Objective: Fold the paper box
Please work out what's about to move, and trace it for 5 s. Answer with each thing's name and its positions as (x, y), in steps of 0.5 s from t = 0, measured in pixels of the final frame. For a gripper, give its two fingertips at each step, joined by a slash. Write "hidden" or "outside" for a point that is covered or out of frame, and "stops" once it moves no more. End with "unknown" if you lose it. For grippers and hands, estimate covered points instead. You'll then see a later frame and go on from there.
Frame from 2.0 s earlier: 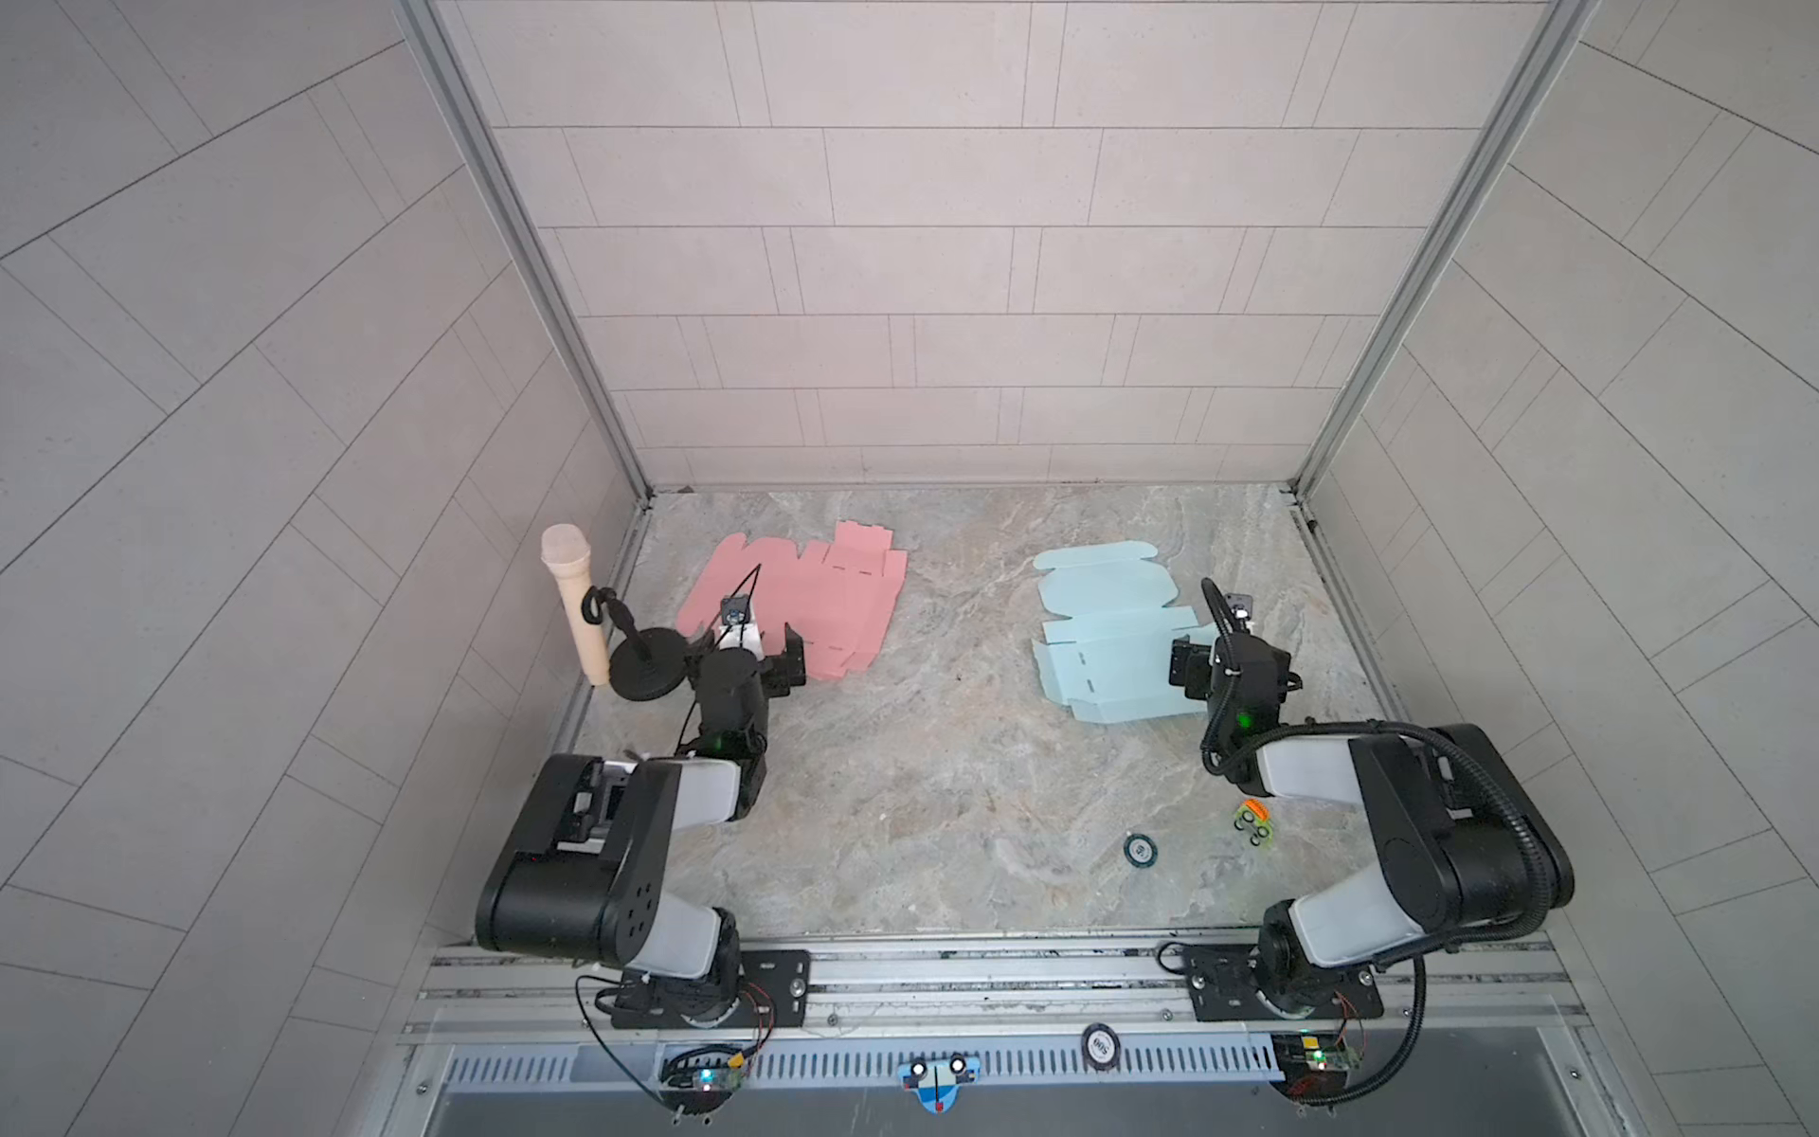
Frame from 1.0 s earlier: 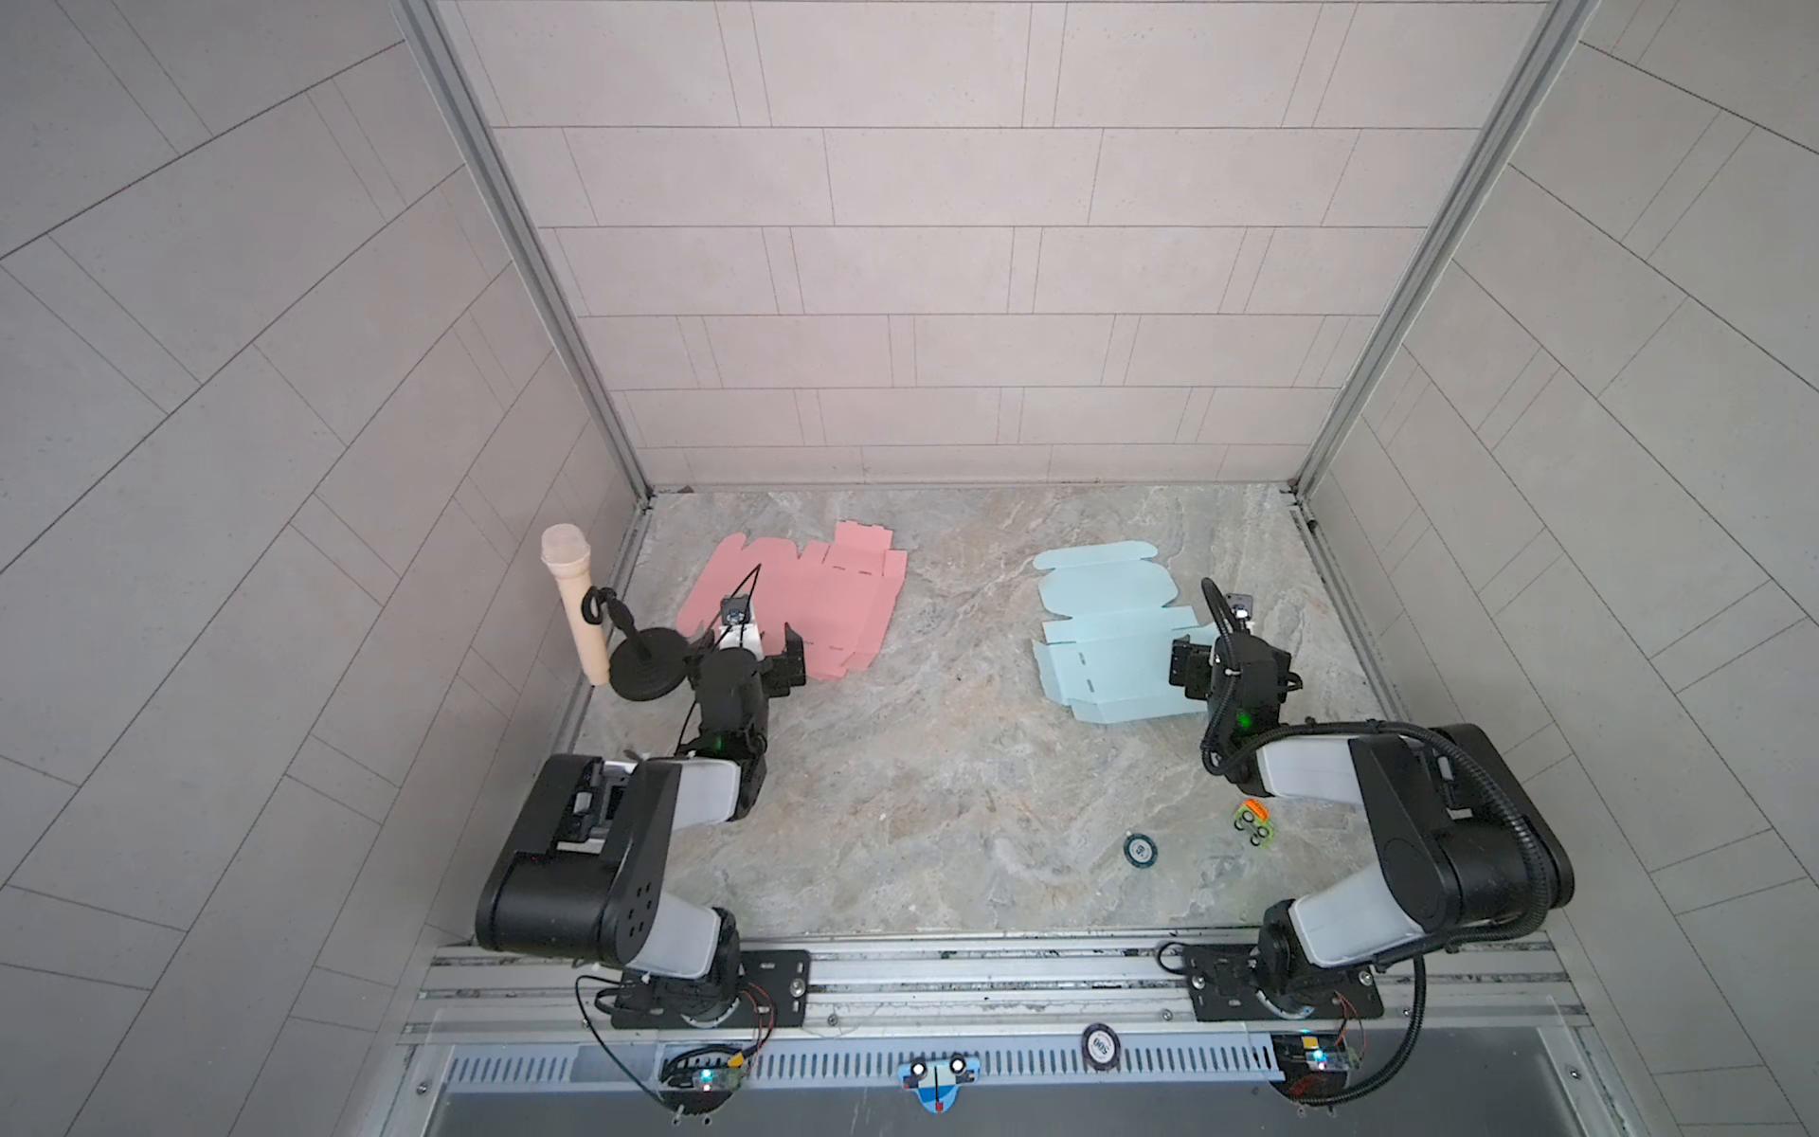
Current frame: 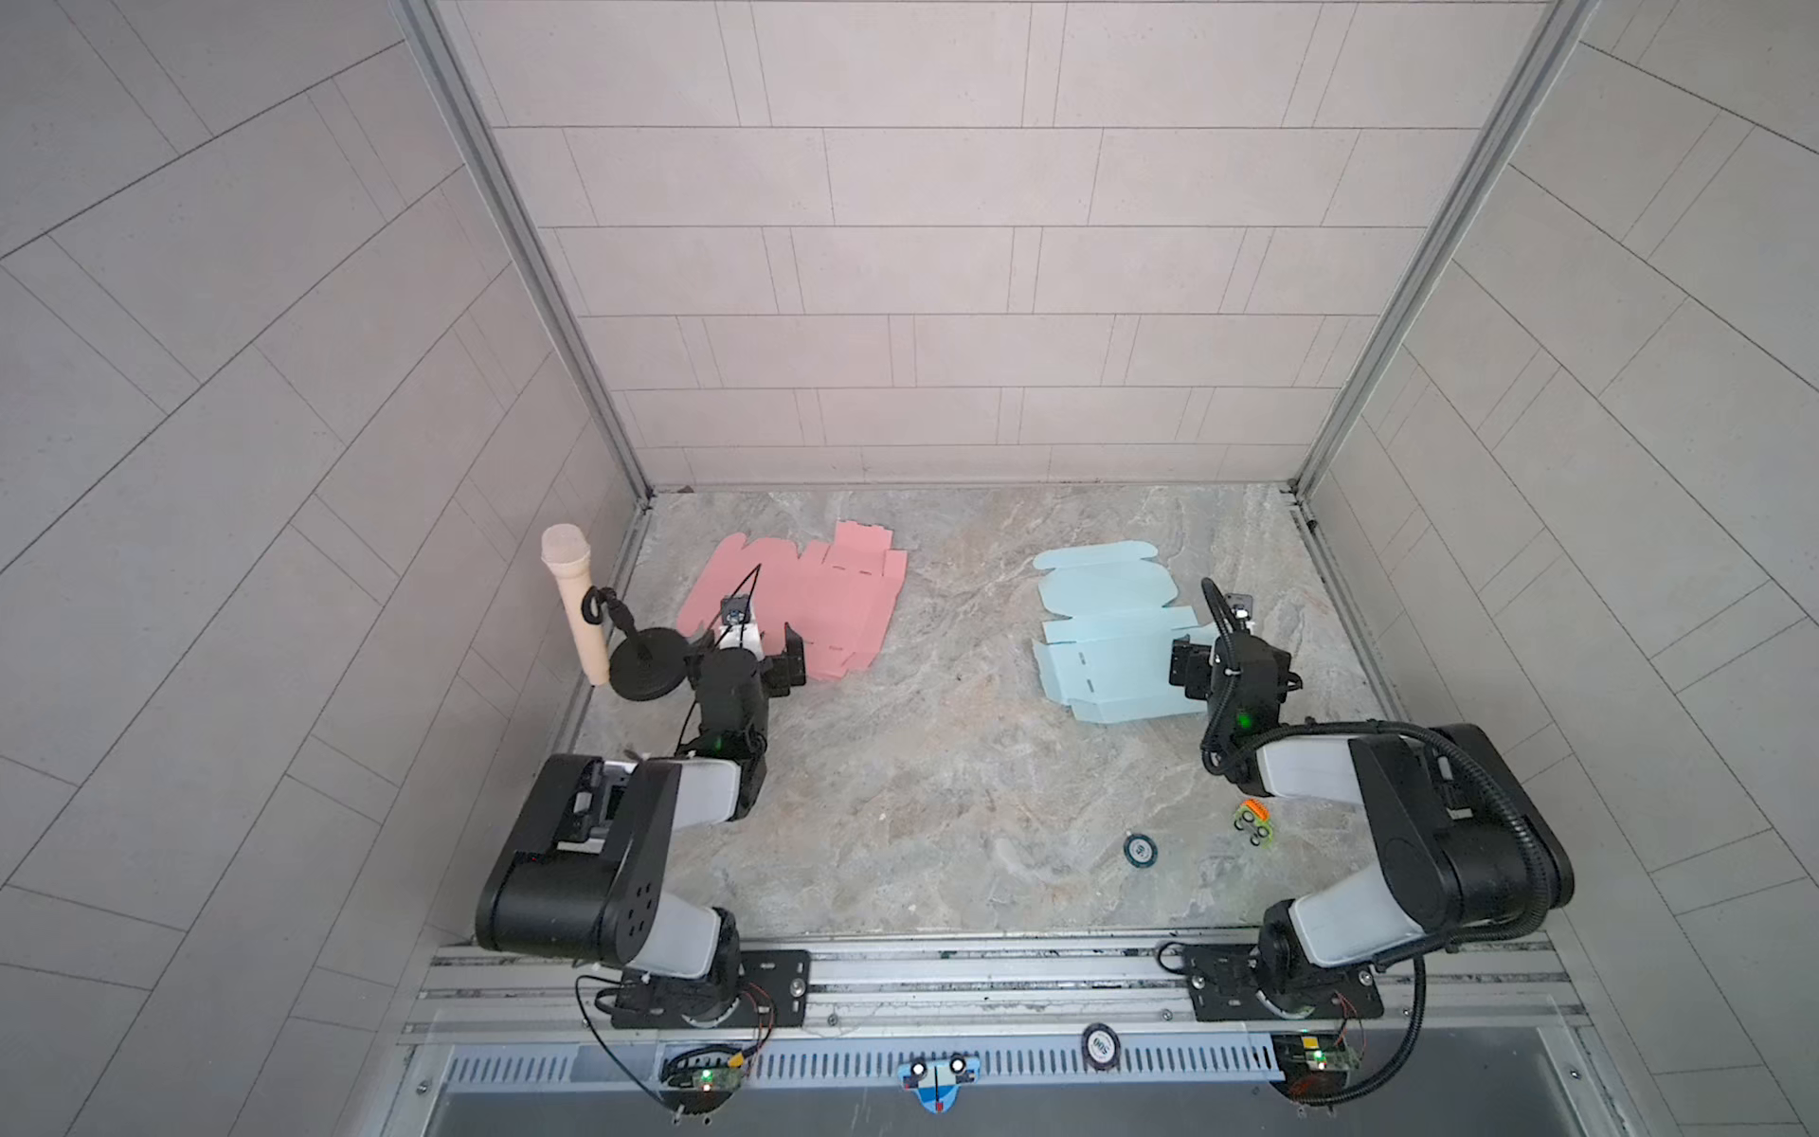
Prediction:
light blue paper box: (1126, 637) (1126, 637) (1126, 637) (1126, 637) (1126, 637) (1126, 637) (1127, 637) (1114, 647) (1052, 642) (1031, 649) (1044, 666)
left gripper: (711, 631)/(790, 628) (732, 606)/(810, 608) (754, 582)/(829, 587) (907, 616)/(943, 641) (1026, 650)/(1035, 686) (1049, 661)/(1057, 688) (1052, 668)/(1057, 684) (1038, 679)/(1040, 690) (987, 688)/(991, 699) (978, 704)/(983, 714) (992, 721)/(998, 731)
right gripper: (1179, 642)/(1259, 642) (1181, 620)/(1258, 618) (1182, 598)/(1256, 593) (1147, 667)/(1183, 644) (1122, 729)/(1131, 692) (1128, 745)/(1139, 708) (1132, 746)/(1143, 709) (1134, 747)/(1145, 708) (1115, 743)/(1133, 706) stops

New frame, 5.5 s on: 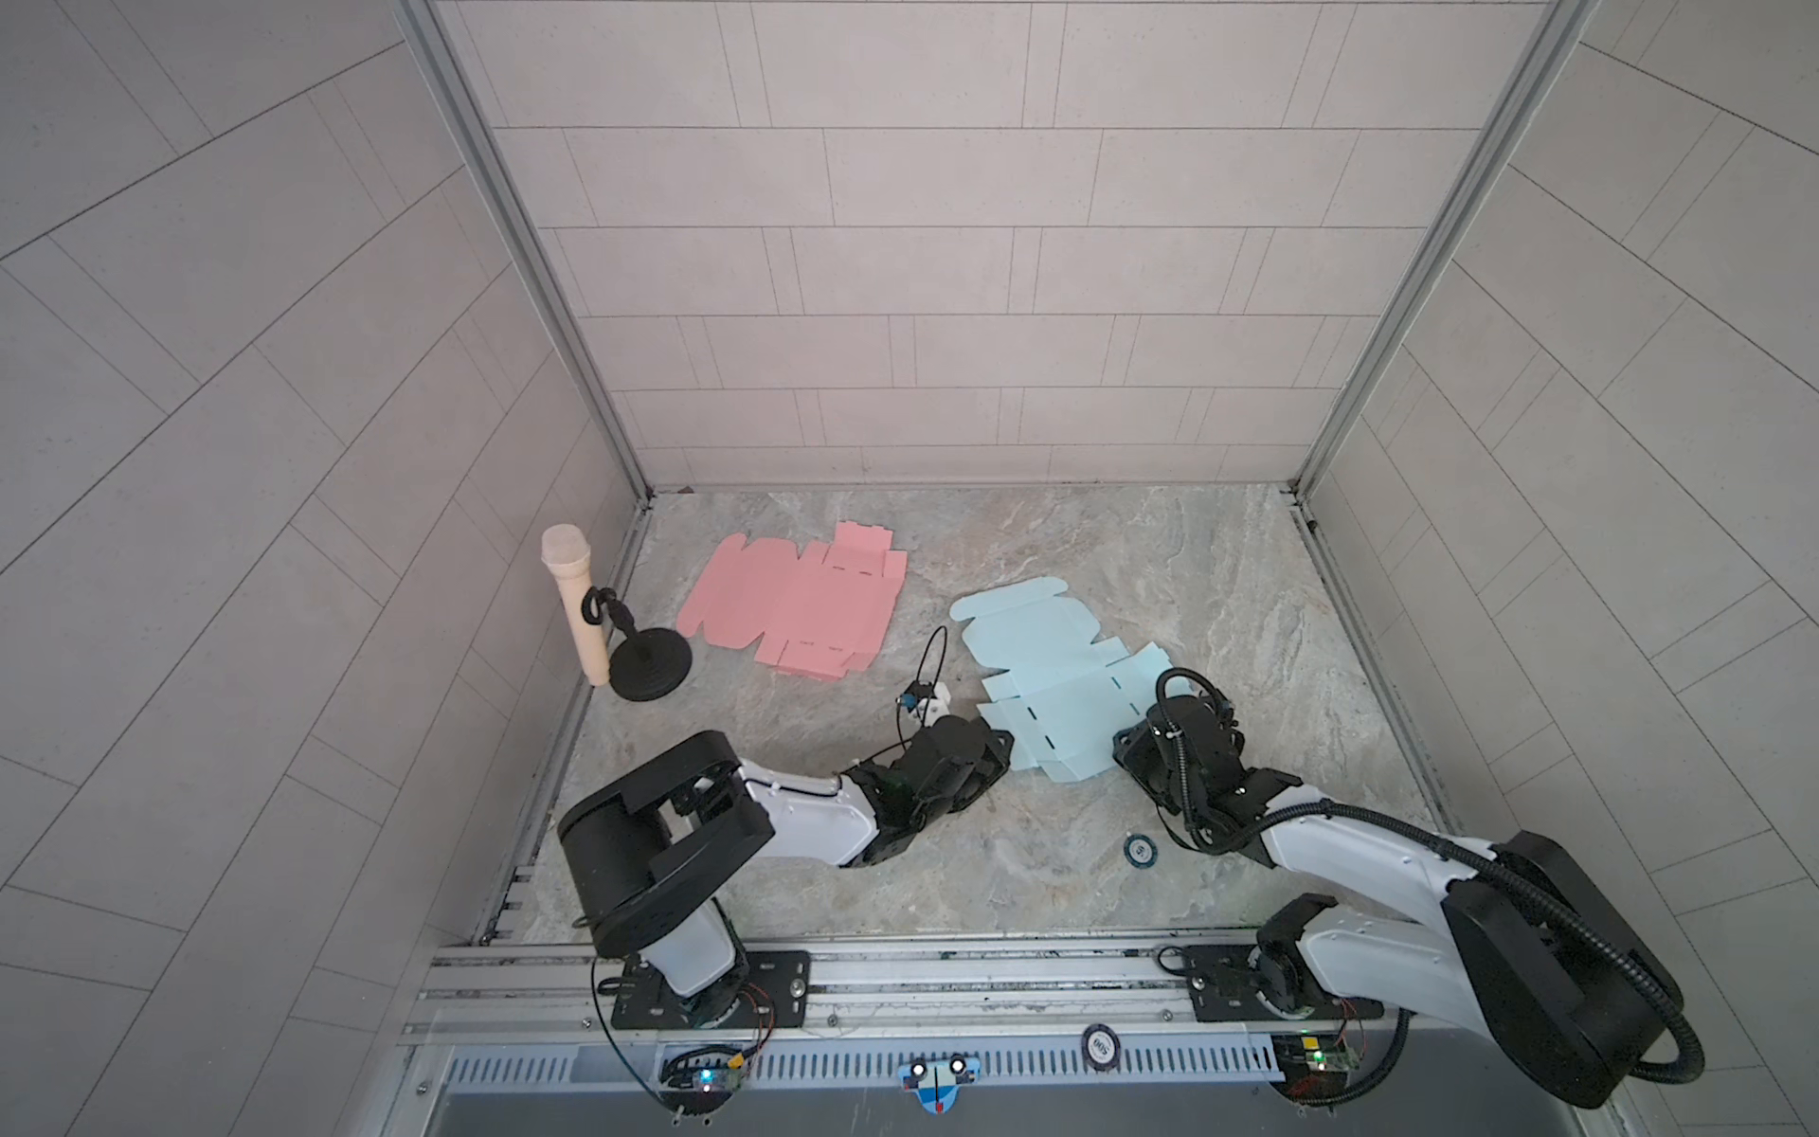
light blue paper box: (1057, 682) (1057, 691) (1063, 694) (1069, 696) (1069, 699) (1067, 697) (1062, 695) (1057, 695) (1060, 707) (1072, 730) (1074, 739)
left gripper: (1006, 739)/(1012, 748) (1018, 748)/(1023, 759) (1006, 742)/(1018, 762) (1020, 739)/(1020, 767) (1027, 725)/(1025, 753) (1037, 742)/(1034, 770) (1048, 773)/(1045, 796) (1065, 791)/(1062, 811) (1057, 769)/(1052, 792) (1029, 736)/(1023, 758) (1012, 719)/(1007, 741)
right gripper: (1117, 748)/(1140, 719) (1128, 756)/(1151, 725) (1145, 753)/(1165, 719) (1151, 722)/(1171, 691) (1135, 758)/(1157, 729) (1125, 759)/(1150, 732) (1121, 752)/(1146, 729) (1124, 754)/(1149, 728) (1136, 759)/(1158, 733) stops

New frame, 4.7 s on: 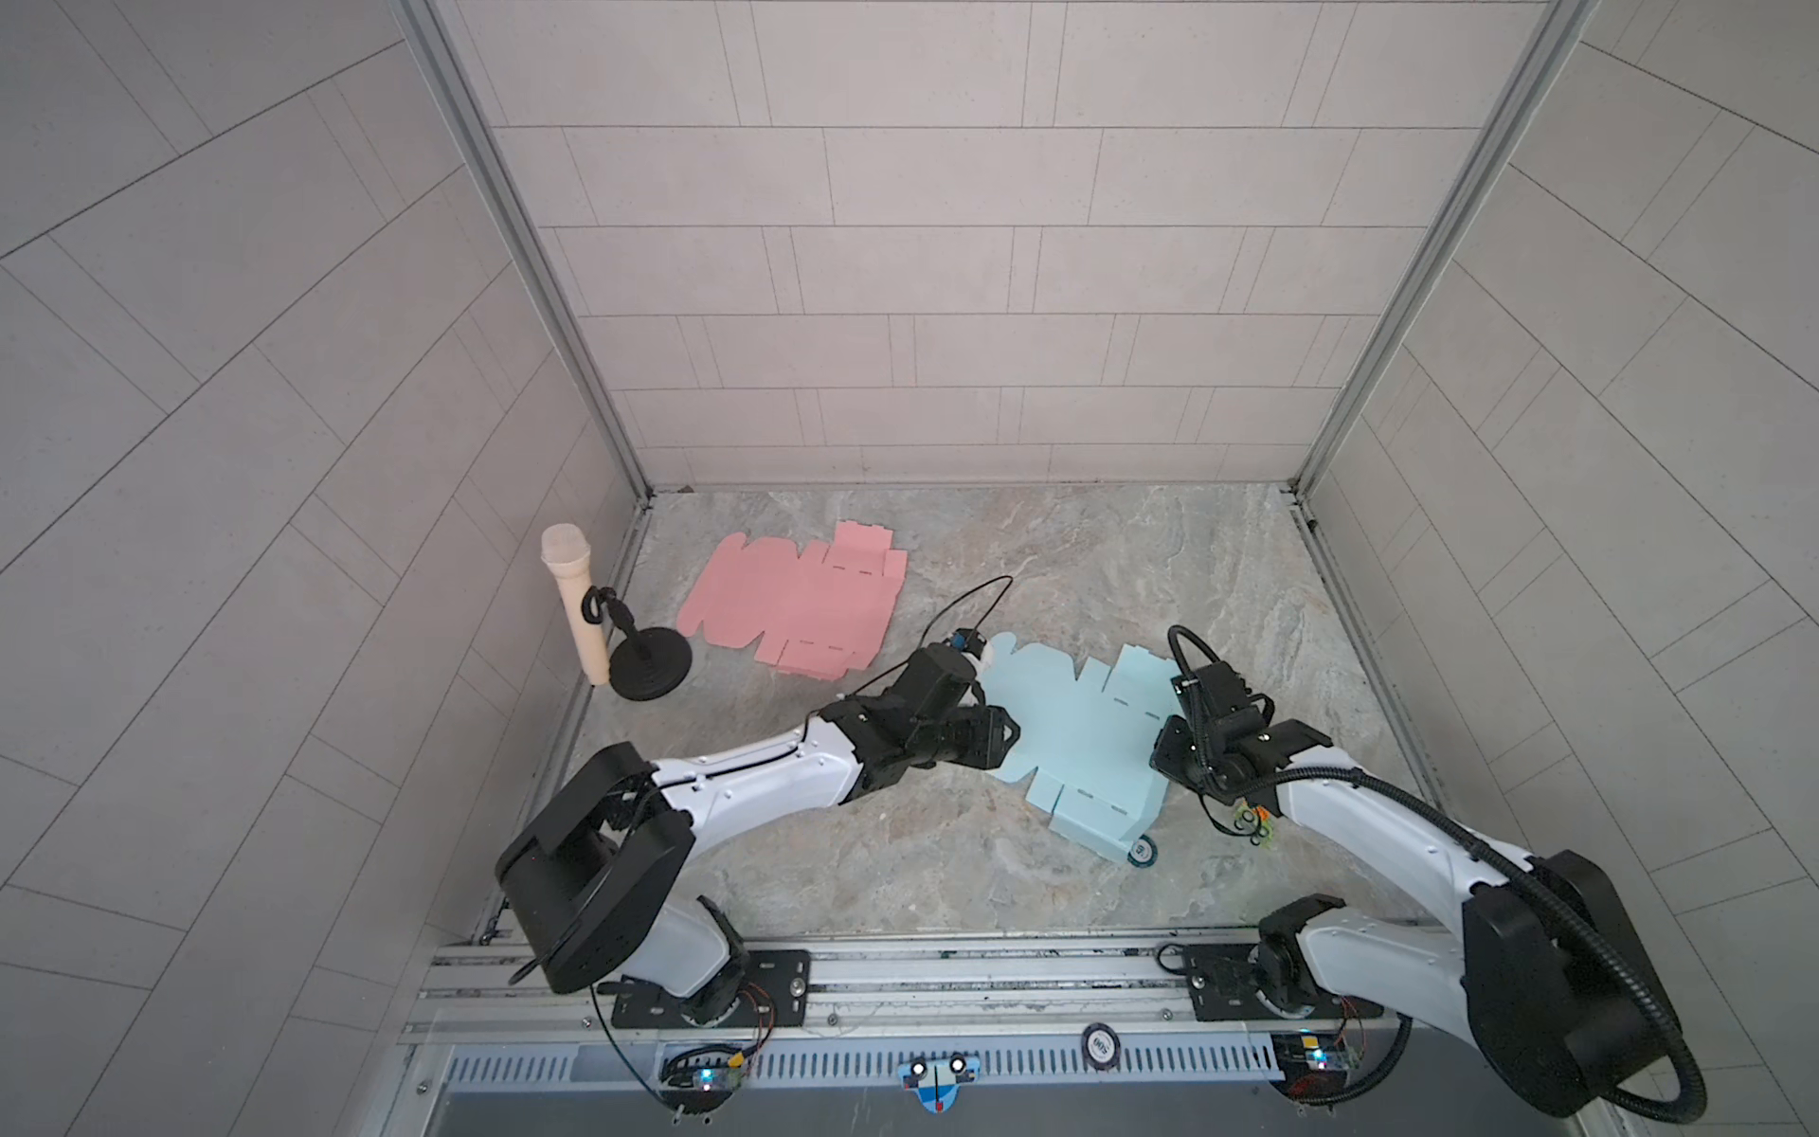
left gripper: (1018, 722)/(1012, 745) (1009, 716)/(1003, 739) (995, 719)/(992, 731) (983, 719)/(981, 731) (983, 719)/(981, 731) (985, 719)/(982, 731) (979, 731)/(976, 742) stops
right gripper: (1154, 759)/(1165, 733) (1148, 753)/(1157, 731) (1143, 748)/(1151, 725) (1131, 739)/(1140, 716) (1135, 743)/(1144, 721) (1139, 749)/(1147, 726) (1136, 733)/(1143, 714) (1125, 718)/(1129, 703) (1126, 728)/(1131, 712) (1129, 738)/(1137, 721) (1131, 745)/(1143, 728)

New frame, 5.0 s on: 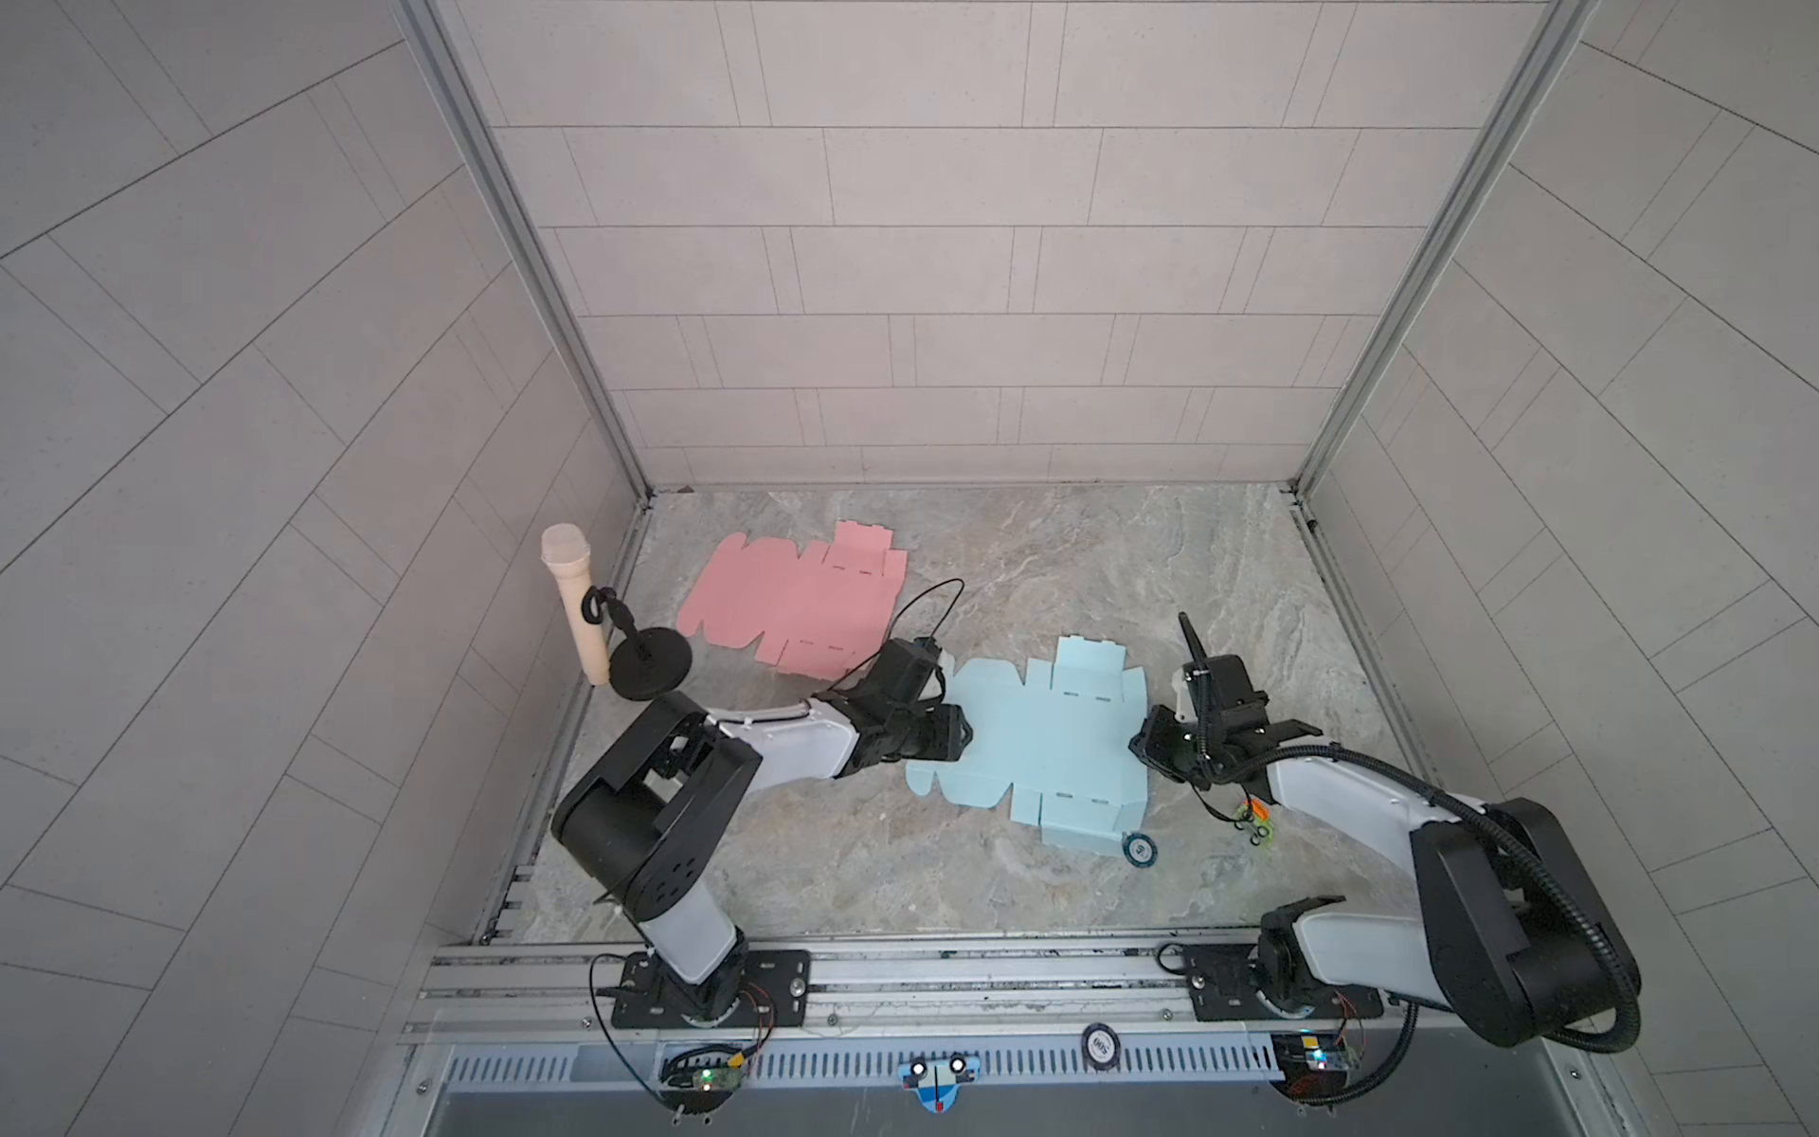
light blue paper box: (1043, 742) (1019, 748) (994, 754) (974, 761) (972, 771) (974, 775) stops
left gripper: (972, 728)/(969, 739) (986, 697)/(983, 710) (1001, 667)/(998, 680) (1014, 638)/(1011, 653) (1021, 628)/(1018, 642) (1024, 655)/(1021, 667) (1013, 674)/(1010, 685) (921, 680)/(918, 693) (921, 695)/(918, 709) (945, 697)/(942, 711) (965, 665)/(963, 676)
right gripper: (1131, 745)/(1143, 728) (1110, 737)/(1118, 723) (1089, 728)/(1094, 718) (1069, 723)/(1073, 715) (1060, 728)/(1066, 719) (1060, 728)/(1066, 719) (1059, 729)/(1065, 720) (1060, 731)/(1065, 722) (1059, 731)/(1064, 722) stops

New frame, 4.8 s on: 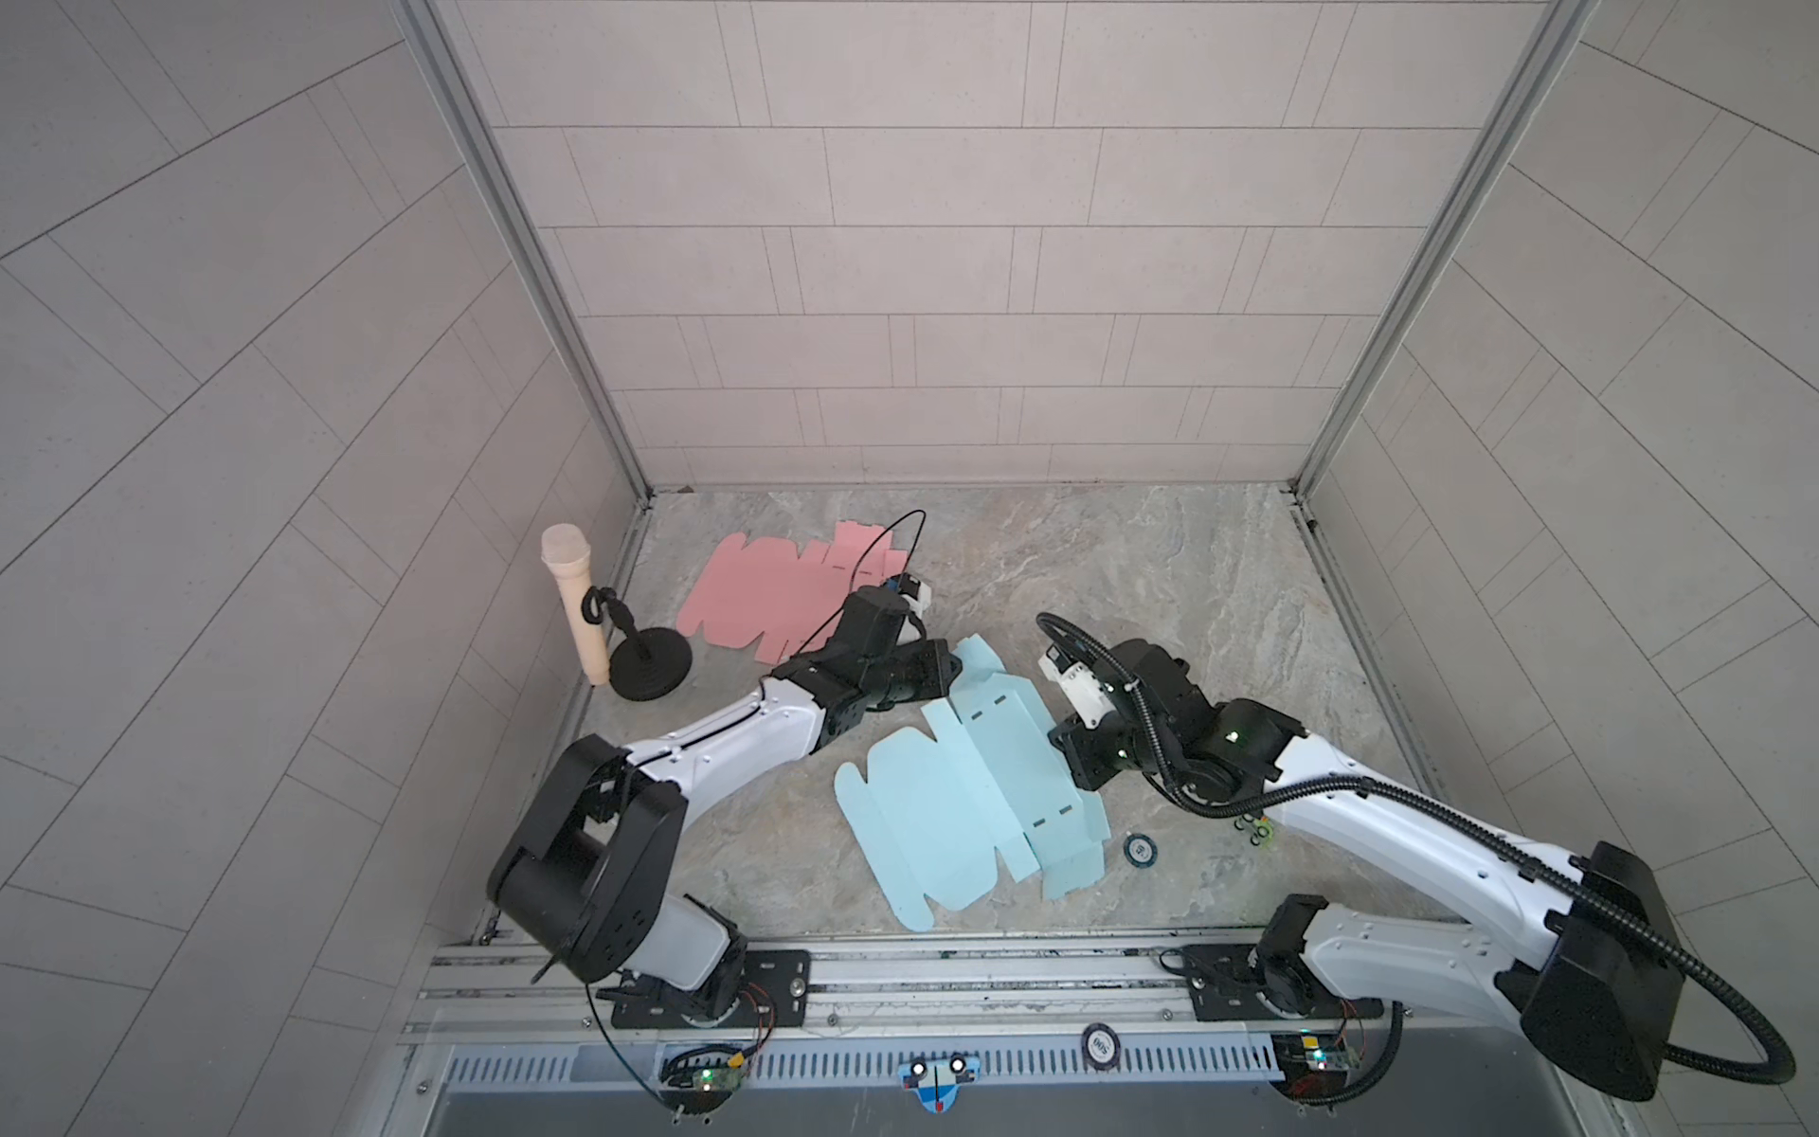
light blue paper box: (975, 787) (974, 788) (973, 790) (975, 790) (987, 790) (1003, 797) (1007, 806) (1010, 806) (1015, 802) stops
left gripper: (961, 662)/(958, 674) (959, 666)/(956, 677) (925, 675)/(922, 687) (939, 706)/(936, 717) (936, 705)/(933, 717) (915, 668)/(913, 682) (924, 665)/(922, 679) (942, 703)/(939, 717) (945, 735)/(943, 750) (944, 758)/(941, 776) (944, 756)/(941, 776)
right gripper: (1049, 739)/(1054, 731) (1046, 739)/(1052, 731) (1046, 739)/(1052, 731) (1047, 739)/(1053, 731) (1047, 739)/(1053, 731) (1034, 750)/(1040, 741) (1011, 766)/(1018, 757) (994, 778)/(1002, 770) (984, 794)/(993, 785) stops

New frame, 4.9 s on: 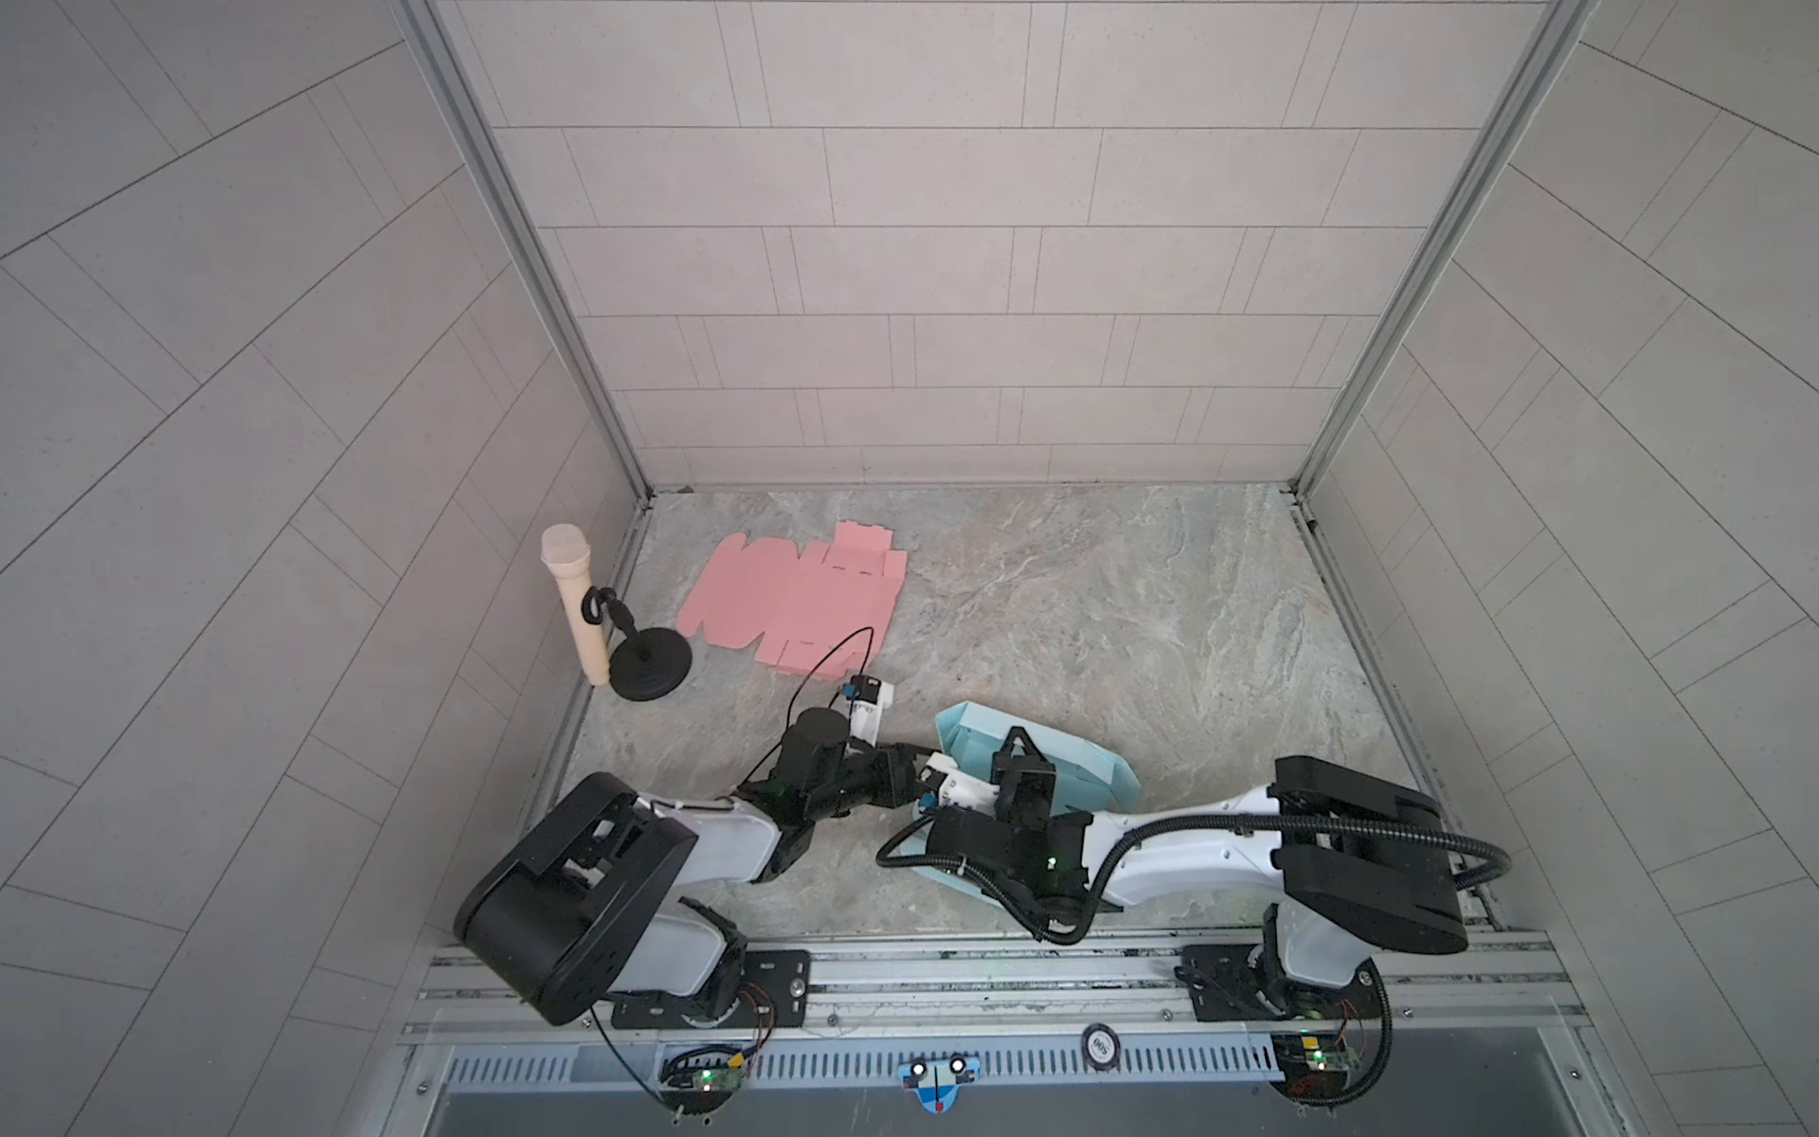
left gripper: (944, 756)/(941, 776) (945, 748)/(941, 774) (932, 706)/(925, 738) (919, 665)/(908, 702) (934, 691)/(924, 725) (950, 722)/(943, 752) (959, 735)/(952, 765) stops

